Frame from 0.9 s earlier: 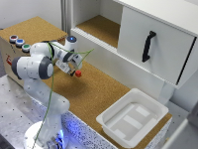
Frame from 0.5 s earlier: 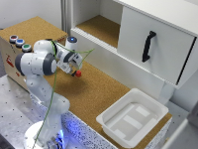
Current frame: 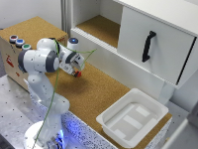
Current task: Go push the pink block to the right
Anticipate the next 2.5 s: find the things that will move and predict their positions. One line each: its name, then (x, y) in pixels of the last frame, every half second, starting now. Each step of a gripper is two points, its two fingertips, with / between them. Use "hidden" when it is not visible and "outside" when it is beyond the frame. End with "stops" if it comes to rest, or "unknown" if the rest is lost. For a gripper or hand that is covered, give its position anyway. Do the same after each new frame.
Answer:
pinkish-red block: (79, 74) (79, 74) (83, 76) (87, 78) (91, 81) (93, 82)
gripper: (73, 67)/(73, 67) (77, 69)/(77, 69) (81, 71)/(81, 71) (85, 73)/(85, 73) (90, 75)/(90, 75) (94, 78)/(94, 78)

